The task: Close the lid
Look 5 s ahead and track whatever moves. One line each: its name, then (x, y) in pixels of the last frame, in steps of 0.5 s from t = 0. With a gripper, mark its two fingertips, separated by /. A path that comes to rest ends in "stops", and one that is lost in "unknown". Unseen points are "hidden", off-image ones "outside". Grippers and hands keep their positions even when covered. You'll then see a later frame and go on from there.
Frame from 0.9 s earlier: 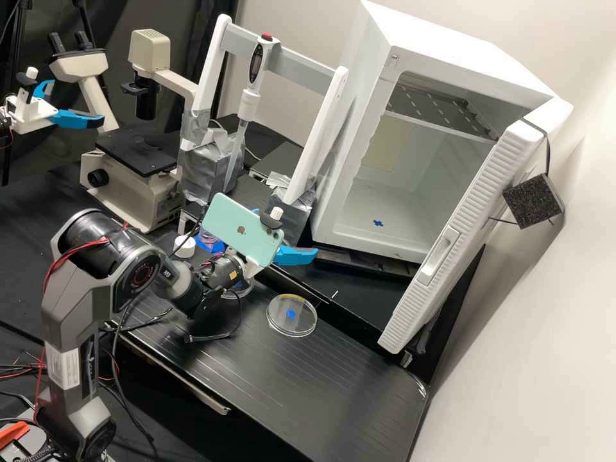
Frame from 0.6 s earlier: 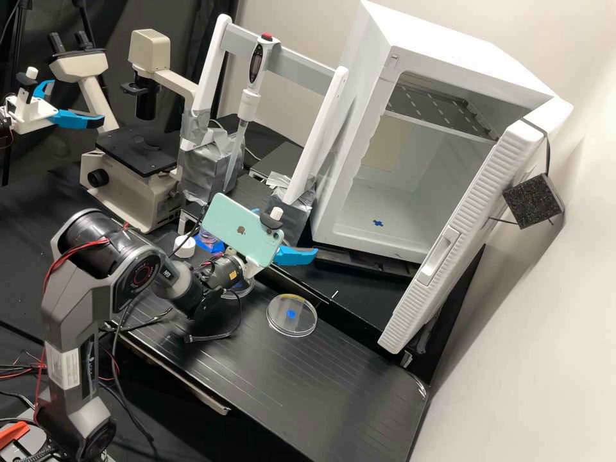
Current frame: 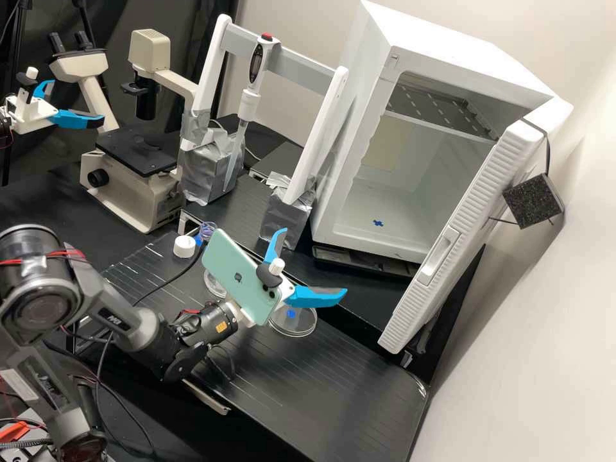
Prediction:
clear petri dish lid with blue mark: (292, 315) (292, 315) (292, 315) (292, 315) (292, 315) (294, 316) (295, 317) (300, 319) (301, 319) (295, 316) (266, 283)
robot's right gripper: (335, 297)/(283, 240) (326, 336)/(279, 273) (315, 337)/(267, 281) (319, 341)/(270, 286) (321, 342)/(272, 288) (324, 345)/(277, 291) (322, 335)/(291, 298) (322, 333)/(291, 296) (322, 332)/(290, 296) (318, 329)/(286, 292) (307, 302)/(272, 264)

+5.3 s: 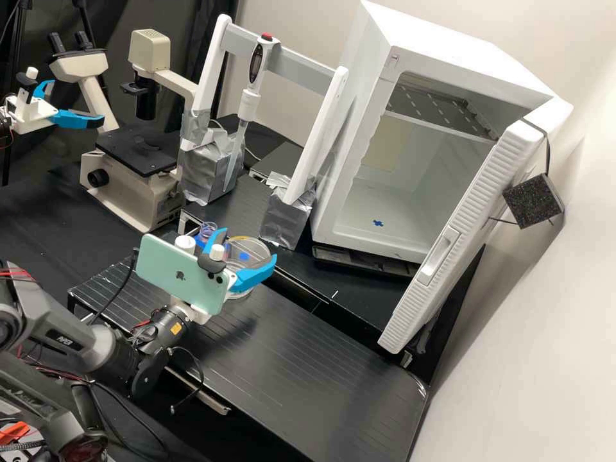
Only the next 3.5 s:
clear petri dish lid with blue mark: (244, 257) (234, 265) (232, 274) (230, 273) (230, 274) stops
robot's right gripper: (272, 264)/(229, 238) (262, 268)/(217, 249) (258, 277)/(212, 259) (257, 272)/(211, 253) (251, 261)/(204, 243) (256, 275)/(210, 257) (265, 285)/(196, 257) (266, 284)/(197, 256)

